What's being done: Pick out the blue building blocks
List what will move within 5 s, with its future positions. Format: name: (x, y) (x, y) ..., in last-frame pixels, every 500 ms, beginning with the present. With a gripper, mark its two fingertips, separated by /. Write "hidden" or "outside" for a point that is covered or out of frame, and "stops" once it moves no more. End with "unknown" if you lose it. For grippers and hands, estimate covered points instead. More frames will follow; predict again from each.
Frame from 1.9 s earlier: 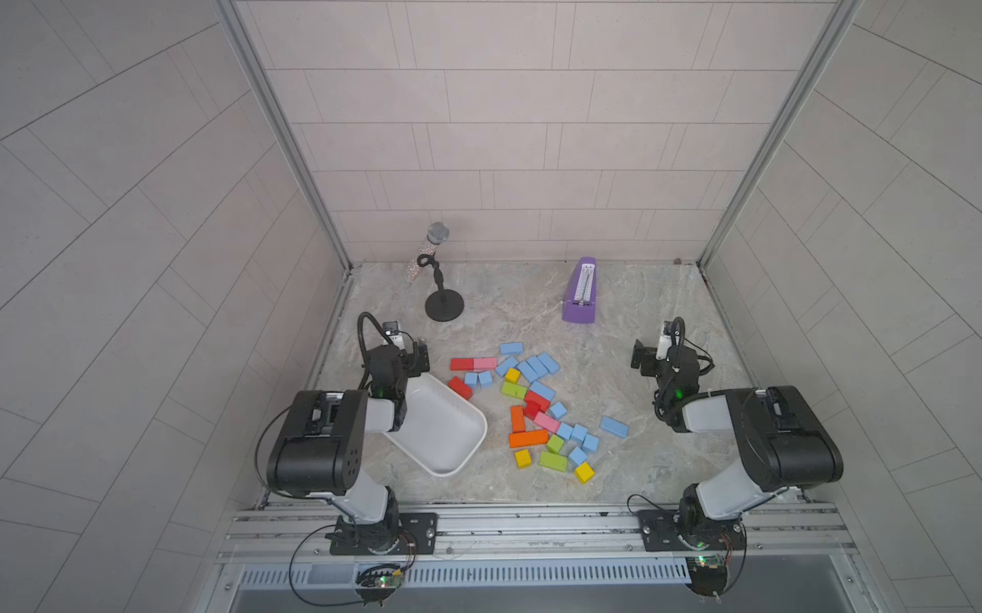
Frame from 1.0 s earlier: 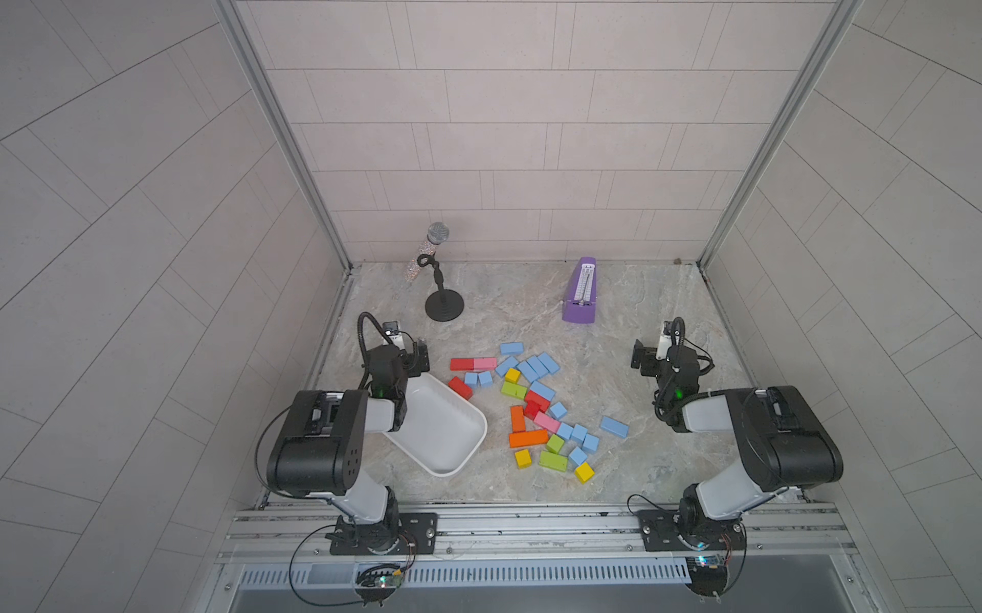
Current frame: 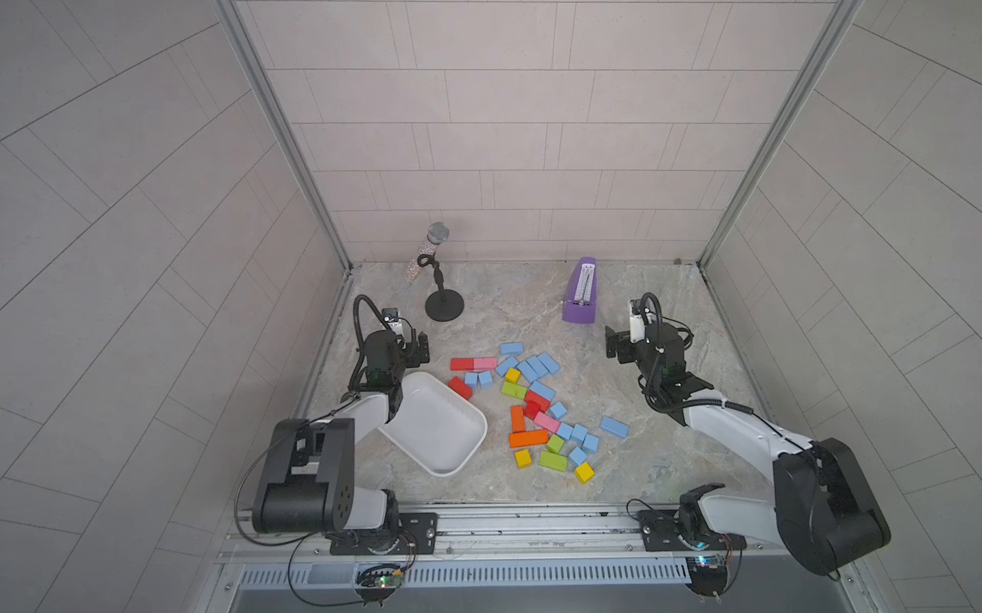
white plastic tray: (431, 423) (431, 423) (430, 423) (426, 420) (426, 410) stops
left gripper: (425, 336)/(414, 336) (433, 352)/(428, 336) (446, 378)/(439, 361) (452, 368)/(445, 351) (472, 363)/(465, 347) (477, 363)/(472, 346) (473, 371)/(474, 358) (468, 380)/(476, 373) (464, 387)/(478, 384) (467, 384)/(482, 382) (465, 376)/(480, 375)
right gripper: (606, 349)/(608, 329) (543, 389)/(528, 366) (498, 436)/(477, 420) (484, 449)/(462, 438) (476, 456)/(453, 445) (491, 454)/(467, 441) (523, 440)/(499, 425) (556, 423)/(534, 406) (583, 409)/(562, 391) stops

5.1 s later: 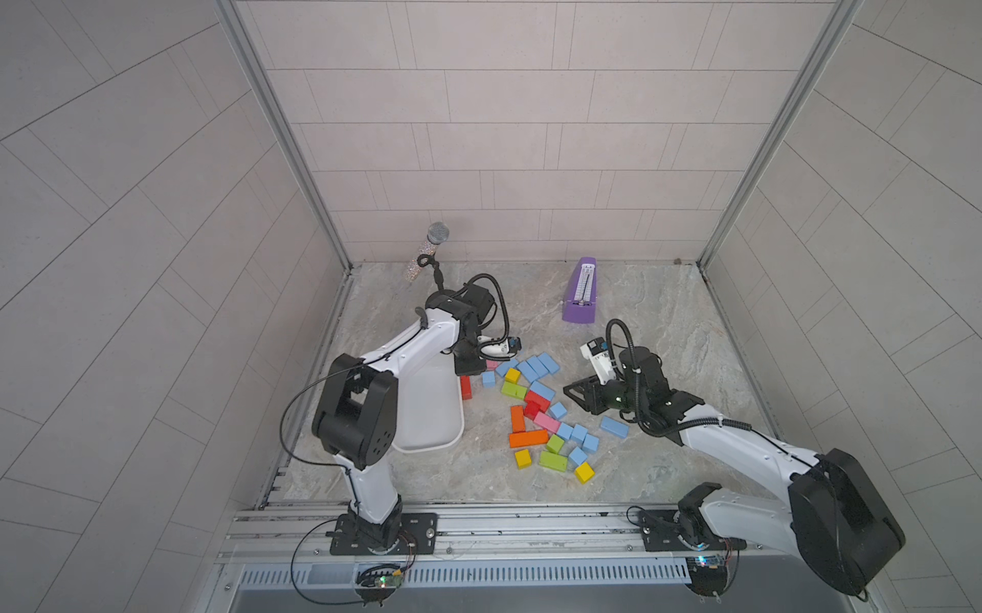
left gripper: (463, 374)/(479, 372) (429, 388)/(446, 386) (428, 386)/(445, 384) (433, 382)/(451, 379) (439, 377)/(459, 373) (467, 382)/(487, 380) (478, 384)/(495, 381) (478, 381)/(493, 379) (460, 379)/(476, 378) (422, 389)/(439, 387) (410, 389)/(427, 387)
right gripper: (585, 409)/(563, 389) (578, 407)/(555, 387) (578, 406)/(555, 386) (578, 406)/(555, 386) (580, 405)/(557, 385) (586, 405)/(564, 383) (589, 412)/(567, 391) (589, 412)/(567, 391) (576, 412)/(553, 391) (541, 410)/(518, 391) (529, 409)/(506, 391)

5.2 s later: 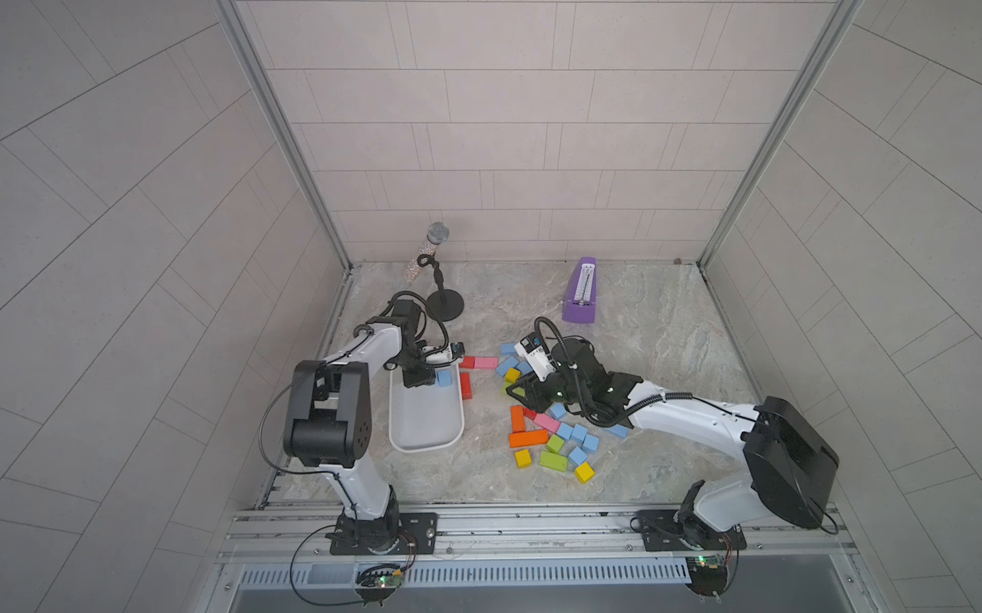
small blue cube: (557, 411) (557, 411) (557, 411) (557, 411) (557, 411) hidden hidden hidden hidden (431, 388) hidden
left gripper: (413, 386)/(430, 385) (417, 386)/(437, 383) (438, 366)/(453, 354) (446, 358)/(458, 341) (444, 360)/(454, 343) (443, 362)/(453, 346) (442, 363)/(453, 346) (438, 362)/(449, 345) (417, 356)/(421, 338) (391, 349)/(387, 330) (392, 350)/(388, 330)
right gripper: (529, 409)/(506, 391) (532, 411)/(509, 392) (554, 389)/(536, 371) (562, 373)/(547, 356) (557, 362)/(545, 346) (562, 394)/(550, 378) (558, 415)/(547, 400) (558, 412)/(548, 398) (505, 405)/(494, 392) (439, 397)/(427, 386) (426, 392)/(410, 383)

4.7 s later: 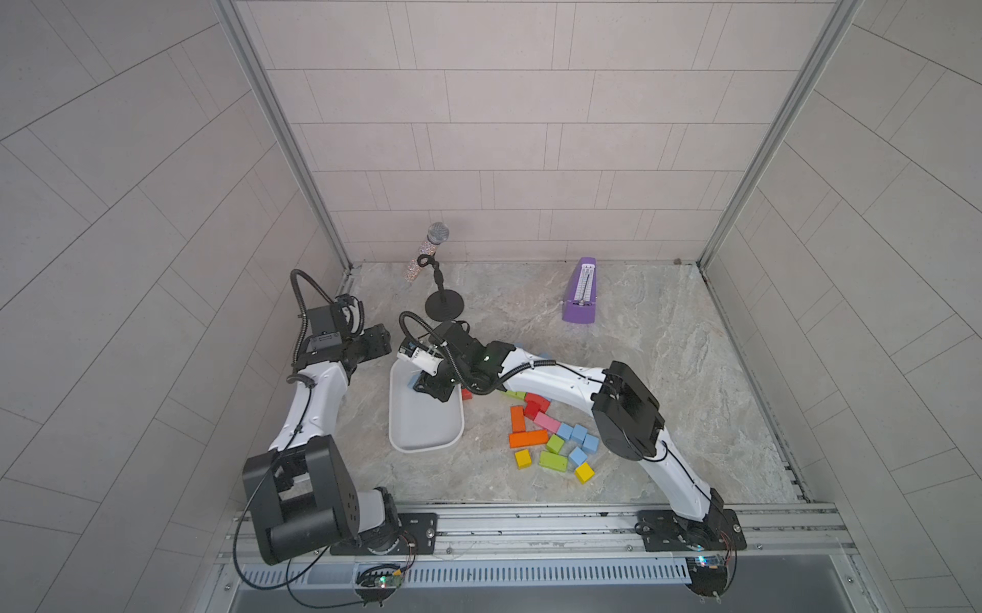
white plastic tray: (427, 403) (427, 403) (427, 402) (440, 399) (468, 392) stops
small blue cube: hidden hidden hidden (459, 375) (480, 369) stops
small blue cube: hidden hidden (434, 379) (443, 377) (468, 371) stops
small blue cube: (417, 382) hidden (420, 380) (429, 380) (453, 374) (459, 372) (459, 372) (459, 372) hidden hidden (459, 372)
long red block: (466, 386) (466, 386) (466, 386) (477, 384) (502, 375) stops
left gripper: (391, 349)/(387, 329) (393, 351)/(388, 331) (399, 362)/(388, 343) (424, 377)/(412, 360) (458, 378)/(449, 360) (461, 377)/(466, 359) (482, 365)/(498, 352) (501, 352)/(519, 346) (505, 349)/(523, 344) (507, 346)/(524, 341) (493, 340)/(511, 335)
right gripper: (428, 394)/(414, 385) (425, 391)/(407, 382) (454, 388)/(434, 374) (504, 401)/(483, 385) (542, 401)/(522, 383) (582, 395)/(565, 375) (607, 395)/(591, 375) stops

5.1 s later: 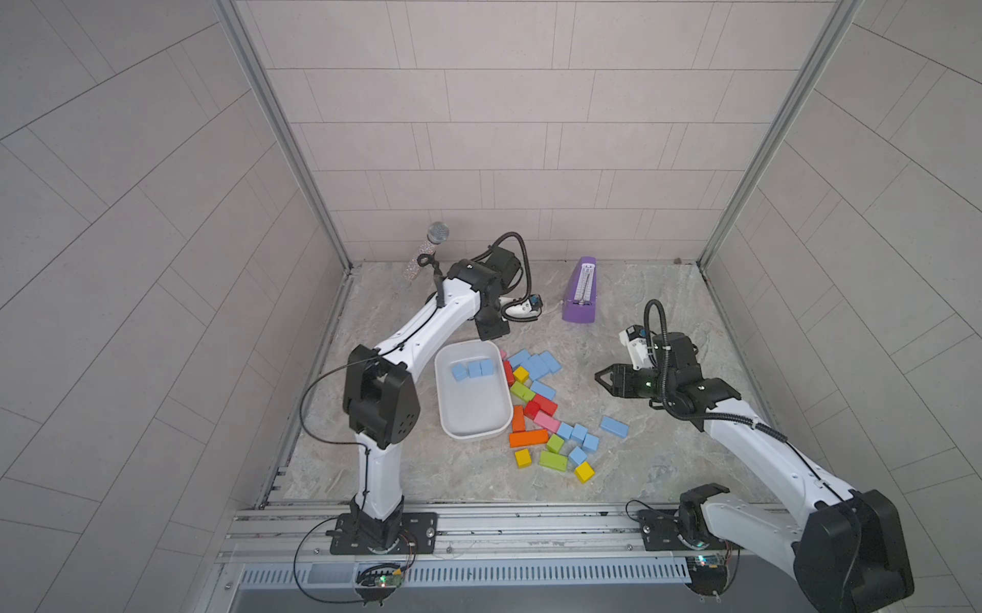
long blue block: (614, 426) (614, 426) (614, 426) (614, 426) (614, 426) (614, 426) (614, 428) (599, 415) (559, 387) (532, 381) (525, 377)
left gripper: (488, 339)/(506, 334) (469, 386)/(489, 380) (479, 389)/(497, 382) (479, 388)/(500, 377) (480, 388)/(500, 372) (470, 385)/(489, 368) (471, 386)/(489, 368) (488, 389)/(502, 377) (516, 388)/(523, 375) (522, 377)/(521, 359) (522, 379)/(520, 360)
right gripper: (609, 394)/(594, 374) (609, 394)/(594, 374) (611, 394)/(595, 374) (612, 395)/(598, 376) (612, 401)/(599, 386) (602, 420)/(589, 401) (601, 426)/(587, 408) (595, 408)/(586, 395) (558, 378)/(562, 364) (531, 370)/(532, 357) (521, 364)/(520, 353)

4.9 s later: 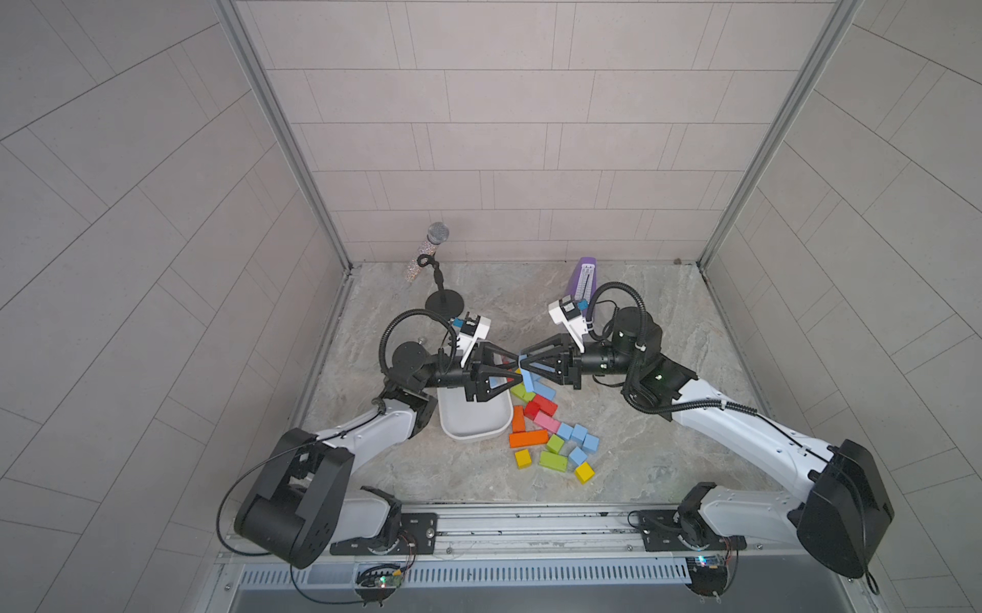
long blue block: (526, 379) (521, 369) (519, 357) hidden hidden hidden hidden hidden hidden hidden (486, 391)
left gripper: (522, 379)/(520, 360) (523, 378)/(520, 362) (521, 370)/(520, 361) (503, 384)/(510, 374) (486, 397)/(501, 388) (472, 408)/(494, 398) (469, 408)/(491, 398) (469, 412)/(491, 403) (473, 414)/(494, 405) (471, 409)/(496, 398) (476, 395)/(499, 380)
right gripper: (522, 365)/(520, 354) (519, 363)/(520, 349) (532, 355)/(536, 338) (542, 365)/(548, 349) (552, 375)/(560, 359) (560, 383)/(570, 368) (561, 382)/(571, 368) (562, 382)/(573, 368) (565, 382)/(575, 368) (565, 382)/(577, 368) (586, 400)/(568, 382)

